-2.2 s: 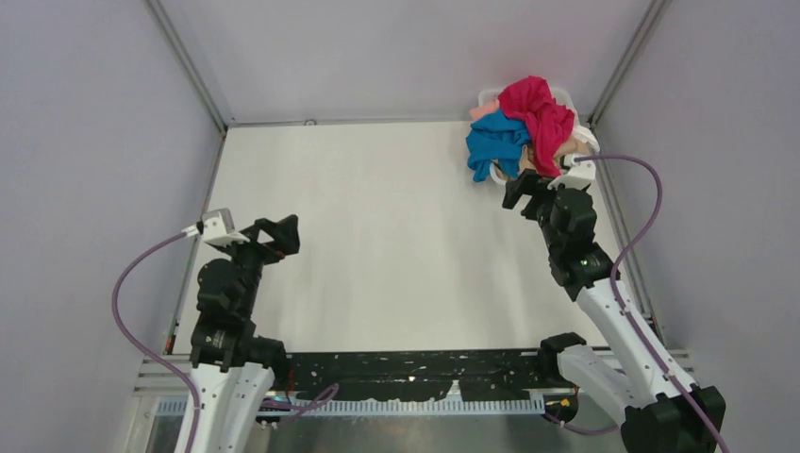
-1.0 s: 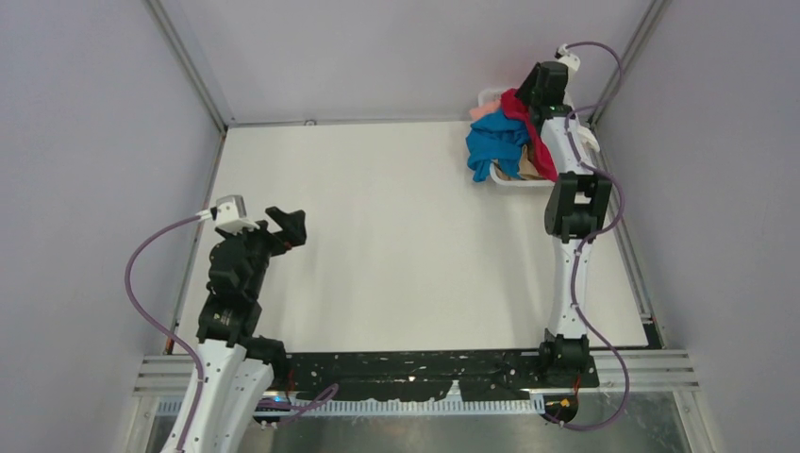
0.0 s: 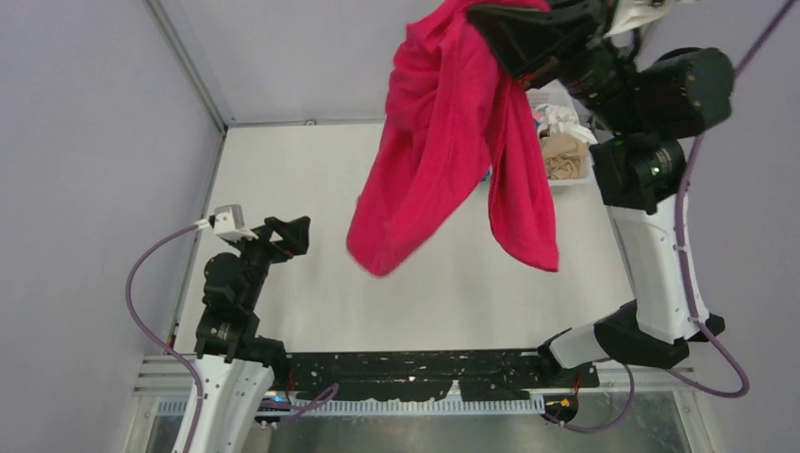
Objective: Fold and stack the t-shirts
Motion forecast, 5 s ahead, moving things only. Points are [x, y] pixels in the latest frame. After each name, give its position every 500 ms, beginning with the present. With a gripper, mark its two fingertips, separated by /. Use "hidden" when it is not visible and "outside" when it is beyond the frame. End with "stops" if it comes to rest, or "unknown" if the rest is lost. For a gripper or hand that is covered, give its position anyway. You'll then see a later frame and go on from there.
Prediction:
red t-shirt: [450, 144] [418, 197] [401, 230] [388, 258] [389, 258] [389, 256] [390, 249] [400, 208] [391, 201] [369, 159] [337, 122]
robot's left gripper: [274, 223]/[306, 216] [264, 239]/[297, 225] [281, 278]/[312, 260] [320, 289]/[333, 282] [328, 283]/[328, 282] [321, 280]/[321, 280] [317, 267]/[318, 267] [279, 188]/[280, 188] [188, 143]/[189, 143] [246, 53]/[247, 52] [187, 27]/[188, 27]
robot's right gripper: [463, 6]/[465, 1] [409, 192]/[440, 180] [458, 207]/[495, 206] [450, 235]/[484, 232] [414, 227]/[443, 222] [381, 217]/[400, 211] [402, 222]/[404, 221] [453, 128]/[455, 127] [504, 60]/[506, 58] [425, 7]/[428, 6] outside

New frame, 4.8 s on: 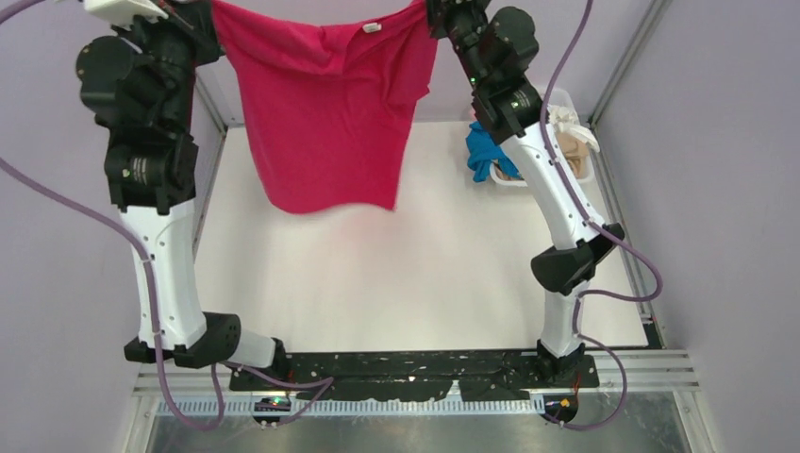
red t-shirt: [328, 100] [353, 160] [374, 207] [384, 218] [385, 217] [393, 214] [402, 213] [411, 215] stops
robot's left gripper: outside [264, 173]/[265, 173] [337, 304]/[338, 303] [329, 303]/[356, 291] [275, 267]/[310, 249] [274, 249]/[307, 229] [275, 257]/[308, 238] [299, 232]/[318, 217] [300, 231]/[315, 220] [303, 219]/[316, 210] [307, 241]/[319, 229]
robot's right gripper: outside [443, 106]/[445, 105] [484, 217]/[486, 217] [503, 223]/[542, 228] [380, 272]/[408, 258] [393, 285]/[419, 276] [471, 254]/[503, 261] [452, 267]/[485, 259] [450, 285]/[482, 276] [454, 279]/[487, 270] [459, 276]/[492, 266]

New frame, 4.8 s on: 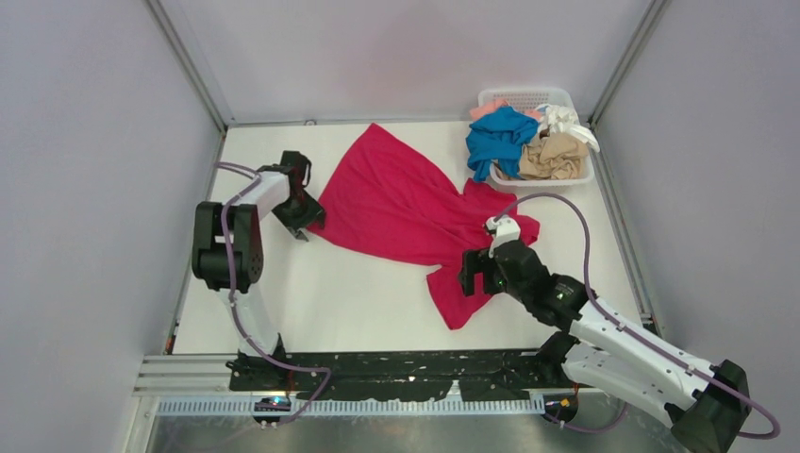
red t-shirt: [416, 215] [416, 215] [417, 216] [420, 223] [419, 227] [418, 227] [419, 225] [421, 222] [415, 214] [409, 207] [393, 230]
robot's left gripper: [308, 238]/[321, 226] [309, 228]/[316, 217] [322, 233]/[327, 224] [328, 256]/[334, 246] [310, 280]/[328, 261] [300, 292]/[318, 272] [313, 271]/[321, 263] [331, 252]/[331, 252] [298, 205]/[299, 205] [176, 134]/[176, 134] [78, 147]/[79, 147]
robot's right gripper: [459, 277]/[492, 267] [460, 273]/[494, 263] [463, 271]/[496, 261] [457, 276]/[489, 265] [445, 322]/[475, 304] [446, 321]/[467, 310] [471, 308]/[473, 307] [483, 291]/[485, 290] [500, 192]/[504, 191] [624, 87]/[628, 86] [649, 114]/[653, 109]

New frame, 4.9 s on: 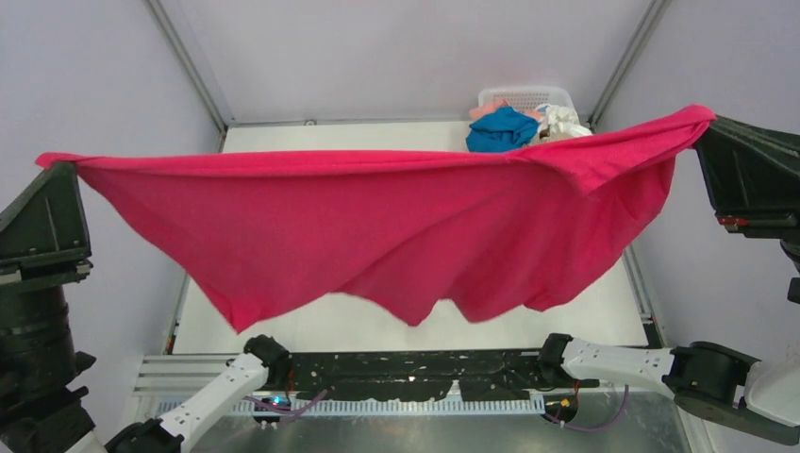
red t-shirt: [394, 222] [390, 248] [388, 260] [388, 240] stops
white laundry basket: [535, 136] [535, 136] [535, 136] [535, 136] [535, 136] [535, 136] [535, 136] [535, 136] [535, 136] [544, 136] [551, 136]
blue t-shirt: [499, 141] [499, 141] [499, 141] [499, 141] [499, 141] [499, 141] [499, 141] [499, 141] [499, 141] [512, 139] [518, 141]
robot's left gripper: [66, 151]/[66, 151] [253, 109]/[253, 109] [311, 154]/[311, 154] [285, 171]/[285, 170] [282, 172]/[282, 171] [279, 188]/[279, 188] [266, 200]/[285, 191] [299, 159]/[326, 140] [311, 187]/[333, 165] [293, 205]/[313, 180] [286, 179]/[308, 155]
robot's right gripper: [686, 109]/[689, 104] [503, 104]/[507, 102] [431, 158]/[433, 157] [431, 146]/[433, 145] [456, 161]/[459, 160] [464, 184]/[467, 183] [457, 222]/[475, 214] [409, 169]/[440, 164] [418, 176]/[446, 178] [439, 167]/[466, 173] [440, 163]/[467, 164]

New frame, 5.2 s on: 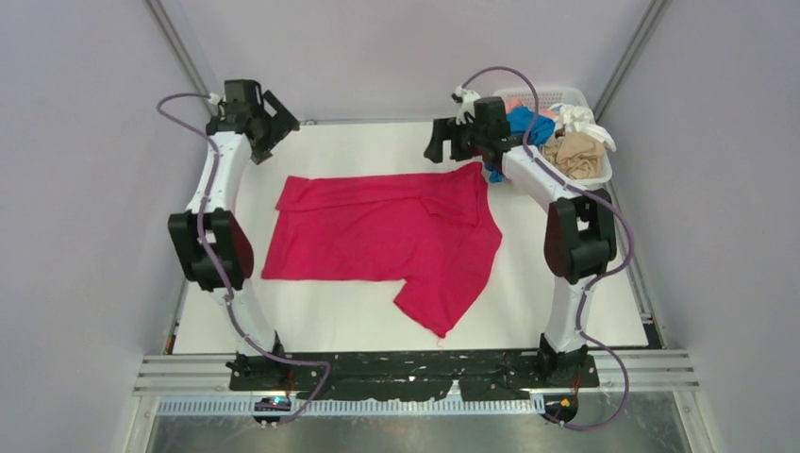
red t-shirt: [390, 238] [390, 238] [390, 238] [390, 238] [390, 238] [388, 238] [384, 234] [379, 220] stops
robot's left gripper: [271, 153]/[296, 128] [258, 289]/[284, 261] [264, 285]/[278, 262] [265, 282]/[271, 271] [270, 274]/[270, 273] [268, 273]/[268, 273] [260, 271]/[261, 271] [262, 236]/[262, 236] [264, 215]/[264, 215] [257, 228]/[274, 202] [267, 213]/[288, 185]
robot's right gripper: [424, 156]/[451, 150] [412, 264]/[440, 244] [428, 287]/[456, 266] [430, 292]/[458, 271] [425, 346]/[439, 323] [433, 334]/[435, 333] [444, 288]/[445, 287] [452, 206]/[453, 206] [455, 183]/[456, 182] [438, 178]/[442, 167] [430, 170]/[460, 150]

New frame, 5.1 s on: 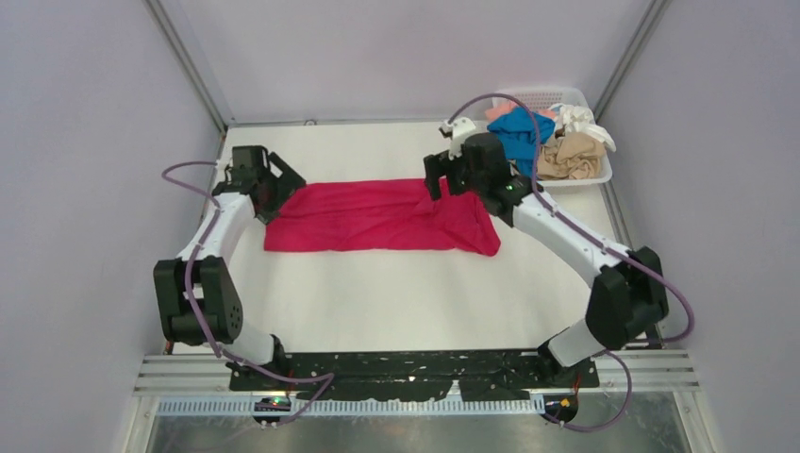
robot's left gripper: [281, 211]/[304, 185] [298, 227]/[321, 203] [288, 236]/[312, 213] [282, 236]/[306, 213] [279, 237]/[304, 213] [278, 238]/[303, 214] [272, 238]/[298, 214] [286, 221]/[314, 199] [279, 230]/[308, 210] [289, 202]/[317, 182] [311, 233]/[337, 213]
robot's right gripper: [426, 184]/[457, 170] [436, 230]/[464, 230] [454, 206]/[485, 206] [407, 201]/[434, 202] [412, 207]/[440, 210] [405, 202]/[432, 204] [379, 175]/[404, 176] [411, 187]/[441, 184] [383, 193]/[410, 187] [406, 206]/[437, 199] [430, 219]/[459, 225]

